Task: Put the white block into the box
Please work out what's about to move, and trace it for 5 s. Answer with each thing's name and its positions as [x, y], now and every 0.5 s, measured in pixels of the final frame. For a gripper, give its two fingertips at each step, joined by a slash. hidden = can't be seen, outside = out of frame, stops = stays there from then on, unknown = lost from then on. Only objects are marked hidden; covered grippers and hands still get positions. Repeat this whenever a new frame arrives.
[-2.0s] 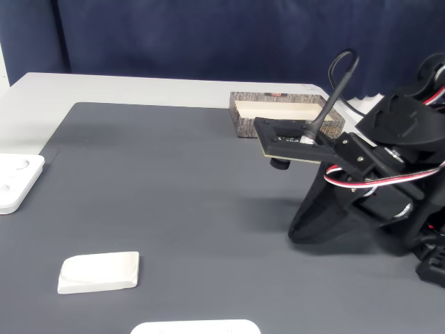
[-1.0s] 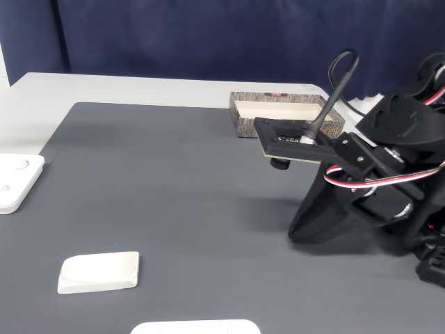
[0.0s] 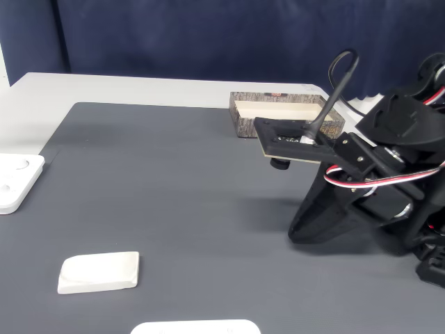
gripper: [311, 250]/[310, 250] [311, 250]/[310, 250] [317, 255]/[317, 255] [309, 230]/[309, 230] [264, 227]/[263, 227] [221, 234]/[220, 234] [171, 244]/[171, 244] [137, 256]/[137, 256] [128, 267]/[127, 267] [120, 266]/[119, 266] [119, 270]/[119, 270]

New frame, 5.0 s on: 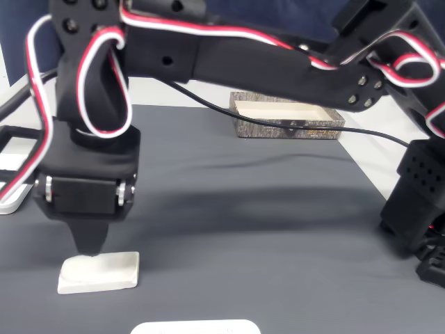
gripper: [119, 270]/[119, 270] [115, 270]/[100, 270] [121, 266]/[89, 264] [122, 257]/[78, 252] [122, 254]/[71, 247] [122, 254]/[65, 246] [124, 258]/[66, 250] [130, 274]/[73, 269] [130, 274]/[77, 269] [129, 277]/[79, 272] [128, 277]/[83, 273]

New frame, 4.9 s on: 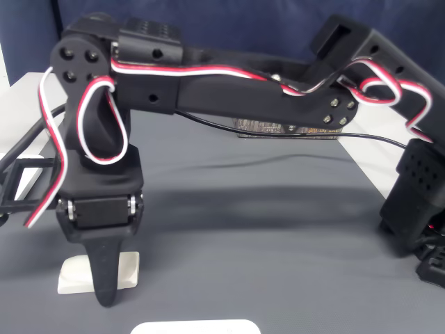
white block: [99, 272] [99, 272] [97, 269] [97, 269] [106, 255] [124, 226] [166, 190] [222, 139] [261, 102] [280, 88] [284, 94]
gripper: [129, 277]/[83, 273] [128, 277]/[91, 274] [128, 278]/[104, 276] [128, 278]/[106, 276] [137, 272]/[115, 270] [151, 235]/[129, 231] [190, 199]/[169, 194] [244, 145]/[228, 138] [269, 105]/[264, 97] [284, 94]/[288, 89] [284, 96]/[290, 93]

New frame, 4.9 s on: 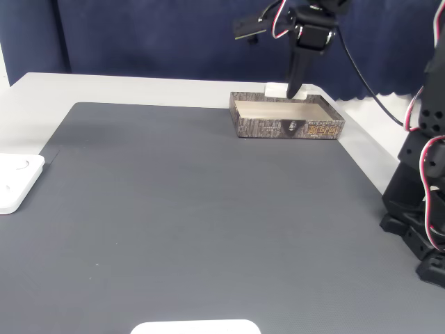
white block: [286, 91] [277, 103] [277, 110] [277, 116] stops
gripper: [285, 93]/[291, 89] [276, 103]/[282, 100] [276, 111]/[283, 108] [276, 113]/[283, 110] [276, 113]/[292, 108] [276, 103]/[297, 97] [278, 77]/[300, 71] [282, 63]/[298, 55] [272, 71]/[273, 63] [270, 97]/[270, 96] [301, 166]/[301, 166]

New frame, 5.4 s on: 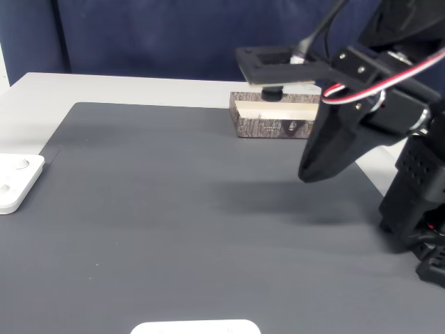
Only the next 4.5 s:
gripper: [324, 193]/[324, 193] [326, 211]/[326, 211] [308, 226]/[308, 226] [302, 244]/[301, 244] [308, 247]/[308, 247] stops

